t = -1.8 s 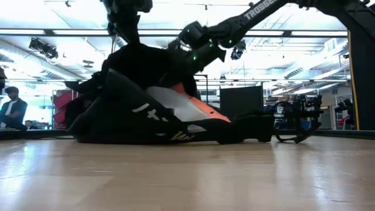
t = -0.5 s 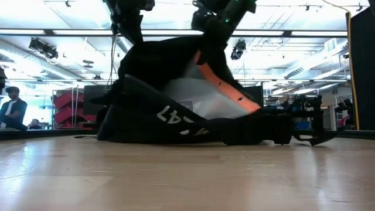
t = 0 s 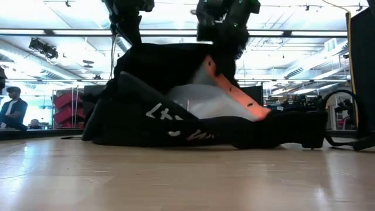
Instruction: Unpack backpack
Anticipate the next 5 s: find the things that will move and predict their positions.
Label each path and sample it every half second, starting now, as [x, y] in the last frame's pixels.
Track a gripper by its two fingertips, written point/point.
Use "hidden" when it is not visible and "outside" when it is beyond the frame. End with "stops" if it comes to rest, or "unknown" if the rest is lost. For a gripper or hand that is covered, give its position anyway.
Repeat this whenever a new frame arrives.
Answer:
black backpack with white lettering: [189, 103] [197, 103] [211, 105] [224, 108] [231, 109] stops
robot's left gripper: [141, 50]/[141, 50] [139, 63]/[139, 63] [138, 63]/[138, 63] [170, 59]/[170, 59] [222, 82]/[215, 88] [219, 113]/[212, 121] [208, 114]/[208, 114] [189, 27]/[189, 27] [210, 92]/[204, 96] [203, 122]/[193, 134] [198, 125]/[198, 125]
robot's right gripper: [214, 77]/[211, 81] [222, 67]/[218, 73] [226, 69]/[225, 72] [225, 80]/[226, 81] [224, 79]/[225, 81] [224, 79]/[225, 81] [222, 78]/[223, 80] [211, 72]/[212, 75] stops

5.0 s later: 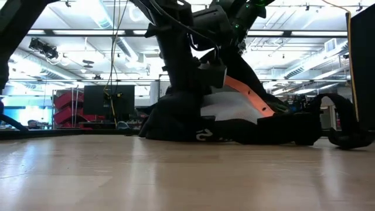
black backpack with white lettering: [231, 108] [224, 107] [218, 105] [218, 105] [218, 105] [218, 105] [213, 103] [200, 85] [195, 93] [193, 97] [193, 100]
robot's left gripper: [198, 125]/[198, 125] [179, 91]/[179, 91] [166, 13]/[166, 13] [224, 88]/[216, 90] [224, 105]/[215, 124] [211, 132]/[205, 151] [194, 141]/[194, 141] [194, 38]/[194, 38] outside outside [140, 4]/[140, 4]
robot's right gripper: [210, 71]/[211, 74] [205, 64]/[206, 69] [199, 51]/[198, 58] [203, 56]/[202, 62] [204, 56]/[203, 62] [203, 55]/[201, 61] [202, 55]/[201, 61] [202, 51]/[200, 58] [212, 21]/[208, 29] [243, 1]/[233, 15] [280, 75]/[268, 82]

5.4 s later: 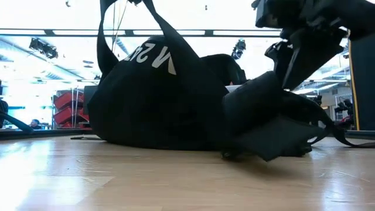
black backpack with white lettering: [193, 100] [193, 100] [192, 100] [195, 103] [198, 105] [198, 105] [198, 104] [209, 91] [216, 82] stops
robot's left gripper: [139, 3]/[139, 3] [124, 11]/[124, 11] [122, 7]/[115, 3] outside outside [193, 70]/[193, 59] [174, 89]/[174, 88] outside outside outside outside
robot's right gripper: [284, 92]/[273, 94] [249, 78]/[244, 79] [228, 79]/[225, 77] [215, 22]/[215, 32] outside outside outside/[260, 9] [294, 26]/[290, 37] [293, 50]/[287, 67] [285, 58]/[280, 75] [312, 57]/[300, 73]

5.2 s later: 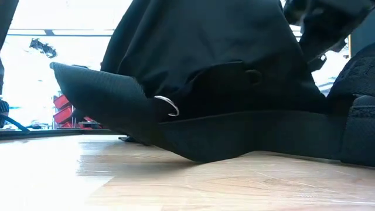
black backpack with white lettering: [214, 80] [202, 81] [199, 78] [199, 77] [198, 77] [199, 77] [206, 77] [217, 79] [224, 89] [224, 94] [222, 99]
robot's left gripper: outside outside outside outside [240, 10]/outside [242, 23]/[244, 20] [183, 5]/[183, 5] [165, 13]/[165, 13] [115, 44]/[115, 44] [52, 89]/[52, 89] [88, 54]/[89, 50]
robot's right gripper: [285, 72]/[282, 82] [273, 90]/[273, 91] [271, 20]/[271, 20] [265, 15]/[265, 15] [264, 10]/[264, 10] [266, 9]/[266, 9] [288, 7]/[288, 7] [344, 10]/[344, 10] [359, 20]/[359, 20] [364, 39]/[364, 39] [333, 39]/[331, 48]

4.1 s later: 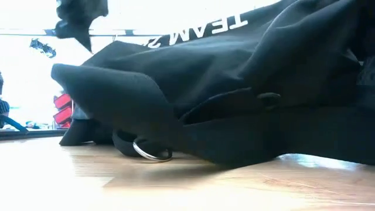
black backpack with white lettering: [226, 91] [223, 95] [221, 100] [220, 103] [218, 105] [214, 114] [221, 114] stops
robot's left gripper: [94, 56]/[94, 56] [54, 88]/[54, 88] [98, 36]/[98, 30] outside [94, 48]/[94, 48] [125, 112]/[125, 112] [166, 82]/[166, 82] [147, 24]/[147, 24] [107, 39]/[107, 39] [103, 71]/[103, 71] [104, 71]/[104, 71]
robot's right gripper: [358, 21]/[358, 21] [362, 39]/[362, 39] [323, 25]/[321, 41] outside [247, 42]/[247, 43] [239, 114]/[239, 114] [226, 87]/[226, 87] [238, 32]/[238, 32] [280, 59]/[280, 59] [291, 82]/[291, 82] [289, 84]/[290, 84]

